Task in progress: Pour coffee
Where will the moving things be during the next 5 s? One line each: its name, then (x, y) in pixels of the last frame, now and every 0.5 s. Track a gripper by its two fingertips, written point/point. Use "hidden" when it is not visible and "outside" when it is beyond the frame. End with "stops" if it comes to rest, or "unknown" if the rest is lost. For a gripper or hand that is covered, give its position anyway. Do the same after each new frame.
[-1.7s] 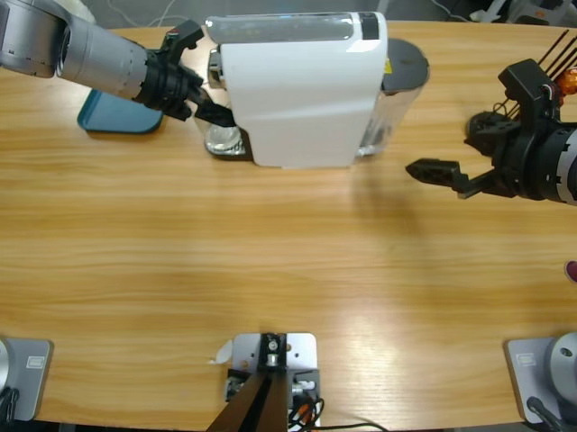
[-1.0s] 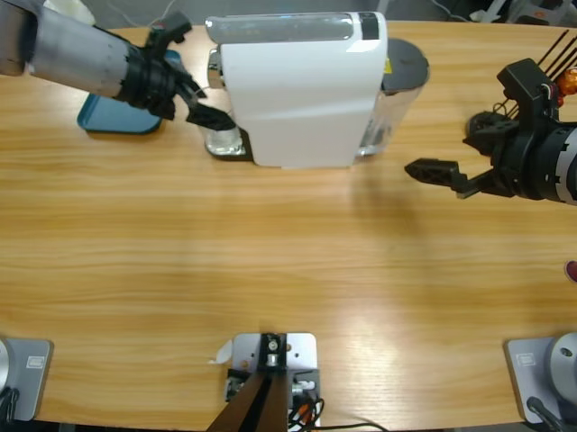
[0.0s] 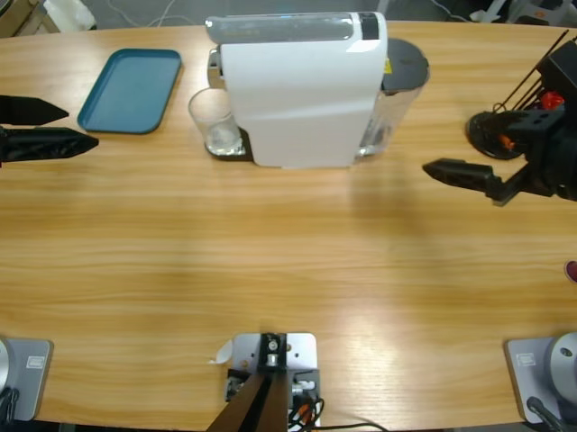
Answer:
robot's left gripper: (41, 115)/(66, 146) (50, 133)/(77, 159) (51, 133)/(79, 159) (53, 134)/(80, 160) (55, 135)/(83, 161) (57, 137)/(85, 162) (58, 137)/(86, 163) (59, 137)/(86, 163) (63, 139)/(90, 166) (78, 134)/(104, 170) (98, 164)/(116, 209)
robot's right gripper: (453, 168)/(491, 137) (492, 1)/(492, 1) outside outside (384, 2)/(384, 2) (386, 6)/(386, 6) (372, 7)/(372, 7) (364, 19)/outside (532, 19)/outside (460, 207)/(501, 151) (467, 217)/(506, 159)

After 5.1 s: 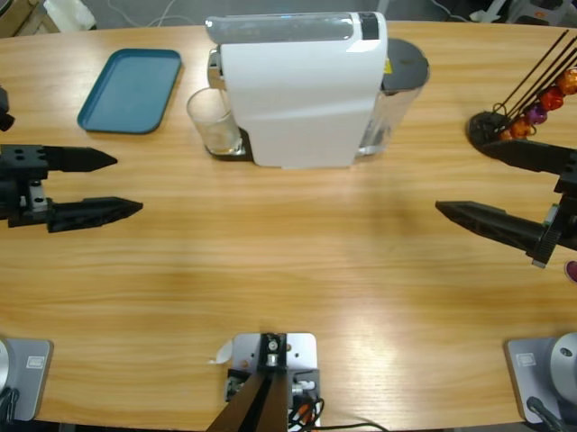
robot's left gripper: (93, 165)/(111, 211) (37, 150)/(64, 193) (31, 162)/(58, 206) (33, 160)/(60, 204) (38, 162)/(65, 205) (46, 165)/(72, 208) (47, 166)/(73, 208) (47, 166)/(73, 208) (47, 166)/(73, 208) (50, 144)/(77, 187) (144, 108)/(175, 144)
robot's right gripper: (465, 219)/(504, 161) (465, 219)/(504, 161) (464, 219)/(503, 161) (455, 222)/(495, 165) (455, 222)/(494, 165) (455, 222)/(494, 165) (454, 222)/(493, 165) (453, 222)/(492, 166) (446, 226)/(485, 170) (446, 226)/(485, 170) (454, 221)/(493, 163)

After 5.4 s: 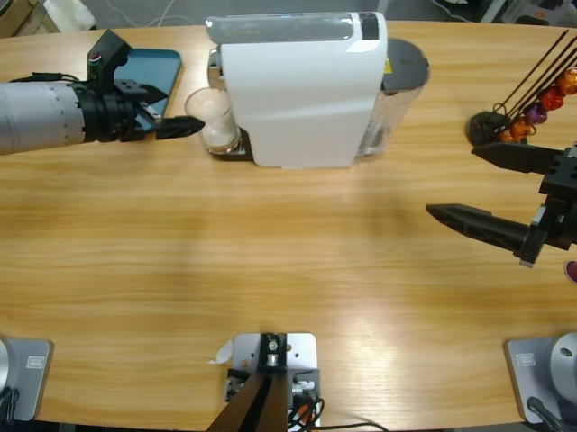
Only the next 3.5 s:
clear glass cup: (213, 120) (213, 120) (213, 120) (212, 119) (184, 103) (114, 64) (113, 77) (116, 82)
robot's left gripper: (152, 96)/(188, 127) (180, 97)/(212, 126) (191, 95)/(217, 117) (202, 107)/(217, 121) (178, 101)/(195, 113) (79, 38)/(100, 42) (94, 71)/(113, 73) (88, 69)/(123, 73)

